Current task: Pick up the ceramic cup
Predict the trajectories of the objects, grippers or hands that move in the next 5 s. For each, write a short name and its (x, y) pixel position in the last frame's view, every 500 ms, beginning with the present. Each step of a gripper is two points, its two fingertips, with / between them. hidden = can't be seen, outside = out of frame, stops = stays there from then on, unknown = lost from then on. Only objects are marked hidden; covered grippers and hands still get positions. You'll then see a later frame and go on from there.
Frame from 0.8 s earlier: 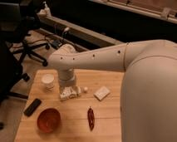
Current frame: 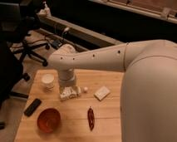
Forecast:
robot's right gripper: (62, 93)/(80, 92) (62, 93)/(80, 92) (62, 93)/(80, 92) (62, 93)/(80, 92) (57, 86)/(74, 85) (50, 78)/(67, 77) (44, 77)/(60, 75) (43, 80)/(59, 77) (45, 81)/(60, 79) (46, 82)/(61, 80) (48, 82)/(62, 80)

